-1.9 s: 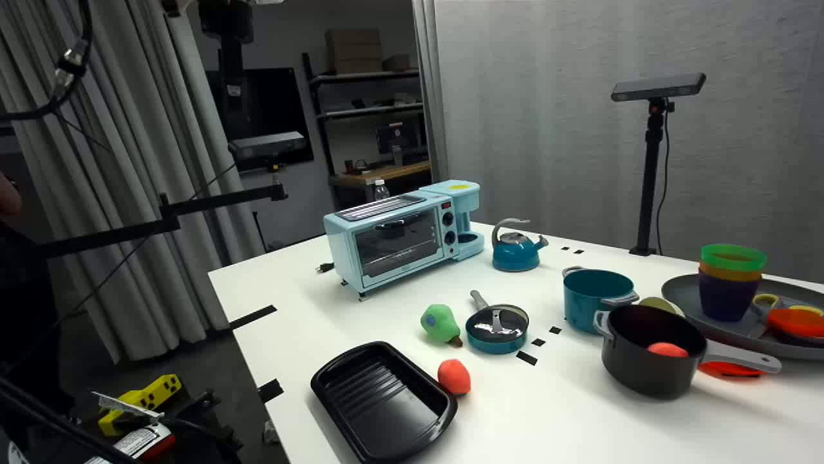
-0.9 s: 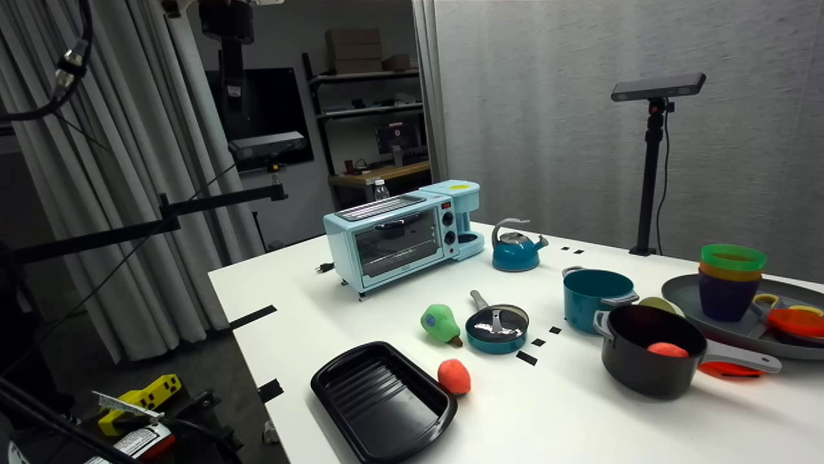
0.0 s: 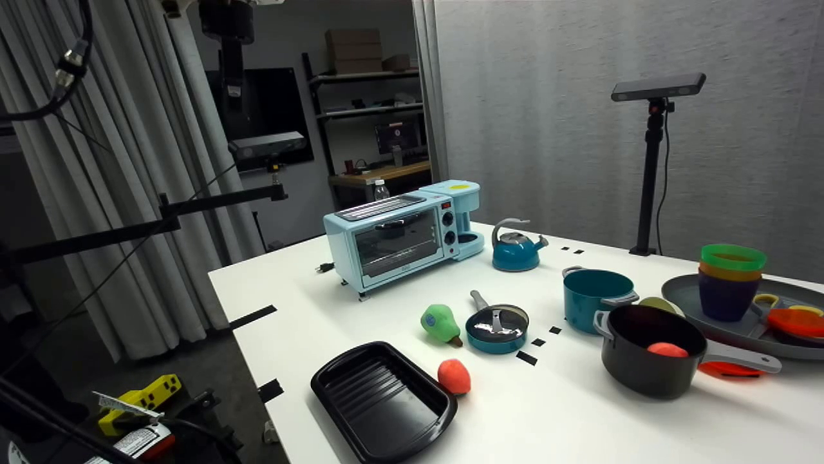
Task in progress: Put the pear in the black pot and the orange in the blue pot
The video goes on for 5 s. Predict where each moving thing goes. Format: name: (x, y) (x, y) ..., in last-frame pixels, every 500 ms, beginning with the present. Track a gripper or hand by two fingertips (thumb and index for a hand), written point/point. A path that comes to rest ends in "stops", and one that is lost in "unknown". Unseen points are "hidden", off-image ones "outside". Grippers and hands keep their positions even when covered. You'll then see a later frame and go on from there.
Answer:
black robot gripper: (236, 111)/(238, 103) (237, 112)/(239, 104) (238, 113)/(241, 106) (238, 113)/(241, 106) (239, 114)/(241, 106) (247, 118)/(249, 109) (304, 147)/(304, 134) (356, 188)/(353, 173) (394, 227)/(390, 208) (406, 247)/(404, 226) (413, 264)/(413, 241)

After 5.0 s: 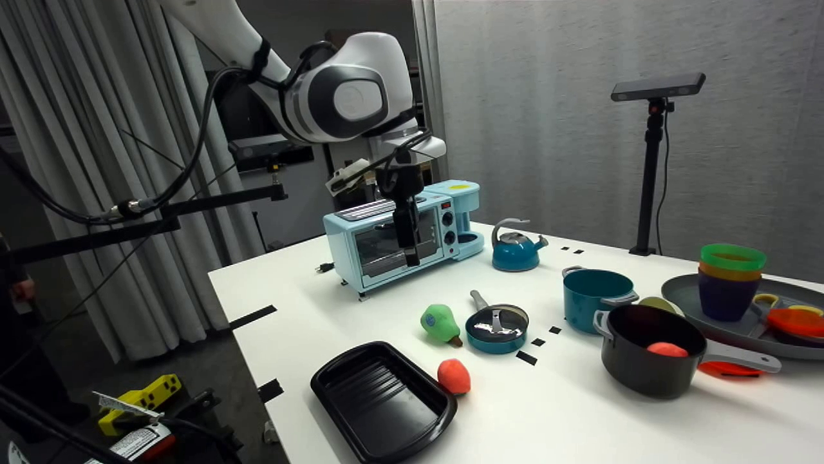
green plush pear: (440, 324) (440, 324) (440, 324) (440, 324) (440, 324) (443, 323) (451, 318) (459, 282) (510, 239) (559, 224) (591, 225)
black robot gripper: (413, 264)/(413, 241) (420, 295)/(428, 269) (429, 313)/(439, 285) (429, 328)/(440, 299) (427, 333)/(439, 305) (440, 337)/(447, 313) (454, 331)/(454, 307) (463, 295)/(459, 273) (516, 252)/(509, 231) (566, 239)/(553, 218) (598, 241)/(586, 218)

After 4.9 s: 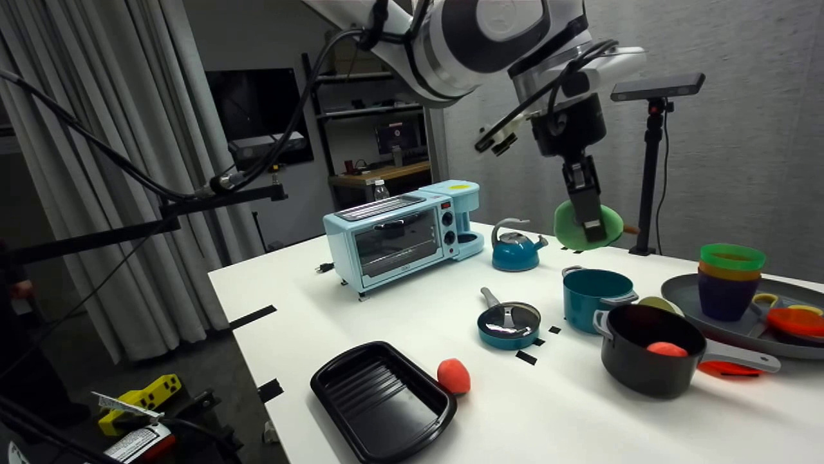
green plush pear: (590, 224) (601, 229) (626, 232) (638, 230) (642, 237) (648, 293) (655, 327) stops
black robot gripper: (596, 240)/(585, 218) (607, 246)/(595, 223) (634, 249)/(621, 225) (646, 247)/(633, 224) (649, 247)/(636, 223) (646, 250)/(632, 222) (641, 251)/(626, 220) (614, 231)/(600, 207) (572, 223)/(561, 202) (527, 247)/(517, 223) (482, 271)/(473, 243)

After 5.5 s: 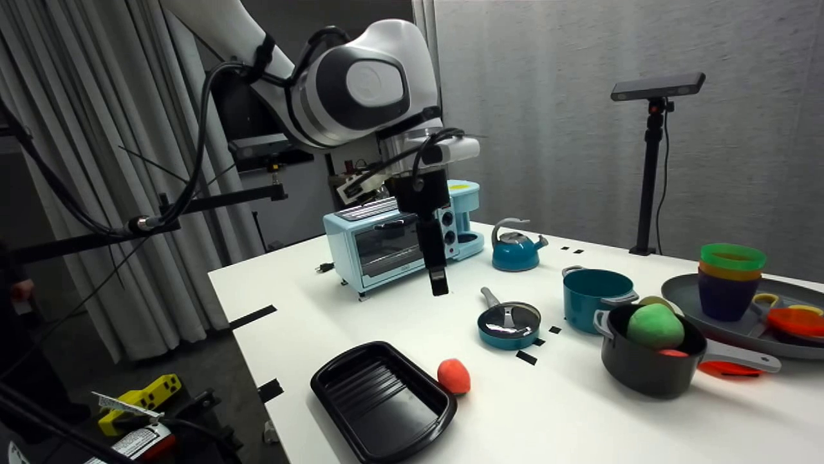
red-orange plush fruit: (453, 376) (453, 376) (453, 376) (453, 376) (453, 376) (456, 369) (461, 360) (479, 311) (503, 248) (537, 234) (568, 242)
black robot gripper: (440, 294)/(431, 262) (450, 327)/(440, 296) (460, 360)/(448, 330) (465, 379)/(453, 347) (465, 388)/(454, 361) (467, 383)/(457, 359) (470, 373)/(461, 350) (489, 321)/(480, 302) (513, 254)/(504, 240) (547, 239)/(537, 226) (578, 249)/(568, 234)
bystander's hand: (32, 290)/(26, 299) (33, 289)/(26, 298) (33, 288)/(27, 298) (52, 281)/(46, 288) (75, 278)/(68, 288) (66, 279)/(59, 291) (45, 283)/(39, 294) (40, 280)/(34, 292) (41, 275)/(35, 287) (58, 282)/(52, 294) (71, 284)/(63, 297)

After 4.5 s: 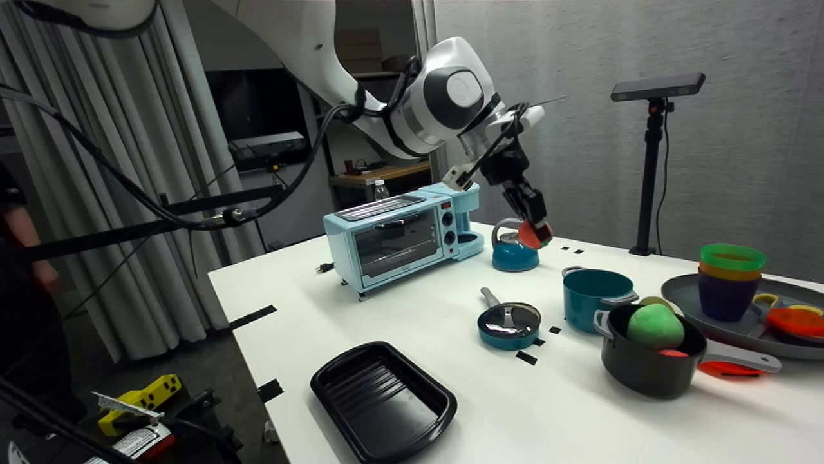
red-orange plush fruit: (534, 233) (567, 241) (579, 246) (589, 266) (599, 286) (608, 304) stops
black robot gripper: (545, 238)/(534, 226) (578, 249)/(567, 234) (590, 253)/(578, 238) (585, 251)/(572, 237) (581, 249)/(565, 235) (575, 247)/(556, 233) (540, 239)/(520, 228) (507, 231)/(484, 224) (479, 232)/(457, 225) (451, 233)/(430, 226) (434, 233)/(415, 227)

